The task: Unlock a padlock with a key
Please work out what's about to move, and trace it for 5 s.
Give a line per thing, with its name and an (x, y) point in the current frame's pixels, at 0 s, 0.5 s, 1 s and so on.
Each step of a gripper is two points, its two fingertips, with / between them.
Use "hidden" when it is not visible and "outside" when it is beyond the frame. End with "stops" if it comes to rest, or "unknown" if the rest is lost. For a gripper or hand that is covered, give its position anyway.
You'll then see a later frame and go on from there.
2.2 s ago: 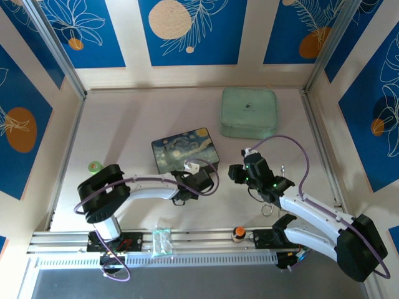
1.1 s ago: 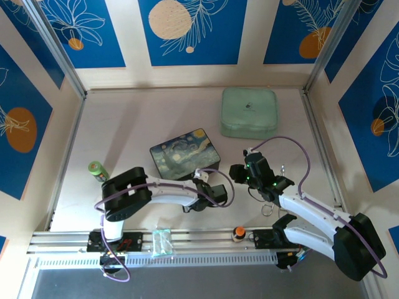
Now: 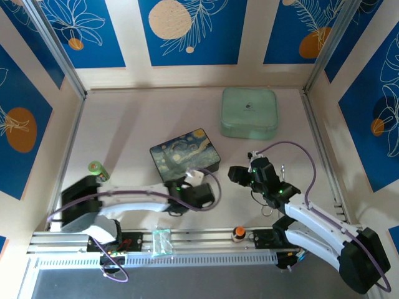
left gripper: (183, 182)/(203, 190) (165, 173)/(186, 184) (147, 164)/(170, 178) (140, 158)/(163, 169) (138, 155)/(162, 164) (136, 152)/(160, 159) (134, 151)/(159, 156) (134, 150)/(159, 154) (138, 151)/(161, 155) (144, 152)/(161, 155) (149, 153)/(160, 155)
right gripper: (236, 175)/(242, 167) (209, 183)/(214, 175) (183, 192)/(186, 183) (180, 189)/(190, 184) (181, 187)/(190, 183) (182, 186)/(191, 183) (182, 185)/(191, 185) (182, 183)/(190, 185) (182, 182)/(188, 185) (180, 180)/(186, 183) (179, 178)/(185, 181)

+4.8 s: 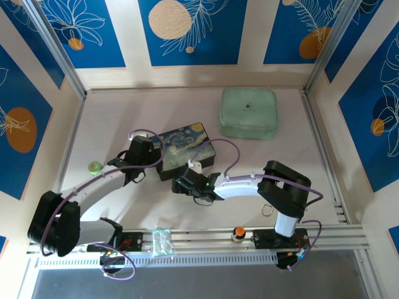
Starry Night tin box: (183, 151) (183, 151) (183, 150) (184, 150) (185, 150) (185, 149) (183, 148) (183, 148) (184, 146) stops
left gripper: (148, 153)/(160, 155) (151, 153)/(160, 155) (151, 153)/(160, 154) (151, 153)/(160, 154) (151, 152)/(161, 154) (157, 154)/(164, 157) (171, 158)/(170, 165) (181, 162)/(178, 168) (183, 164)/(181, 167) stops
right gripper: (178, 178)/(185, 181) (179, 176)/(185, 180) (183, 177)/(189, 180) (185, 179)/(190, 182) (185, 180)/(190, 184) (183, 179)/(188, 183) (183, 177)/(188, 182) (182, 177)/(187, 177) (182, 175)/(187, 171) (186, 171)/(191, 167) (194, 170)/(199, 166)

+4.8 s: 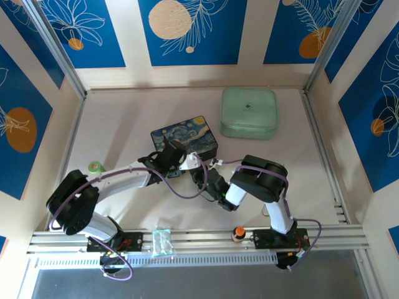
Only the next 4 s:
small brass padlock: hidden hidden hidden (218, 168) (229, 179) (233, 182) stops
small metal key: hidden hidden hidden (213, 174) (226, 188) (231, 190) (234, 191) stops
left gripper: (183, 162)/(181, 166) (184, 162)/(182, 166) (183, 163)/(181, 166) (181, 163)/(180, 167) (181, 163)/(179, 167) (167, 149)/(173, 156) (143, 142)/(164, 150) (114, 145)/(147, 149) (105, 148)/(137, 146)
right gripper: (191, 170)/(196, 166) (197, 169)/(202, 165) (206, 166)/(211, 162) (216, 171)/(220, 166) (227, 182)/(231, 178) (231, 182)/(237, 179) (237, 172)/(244, 168) (248, 155)/(259, 150) (257, 150)/(274, 148)

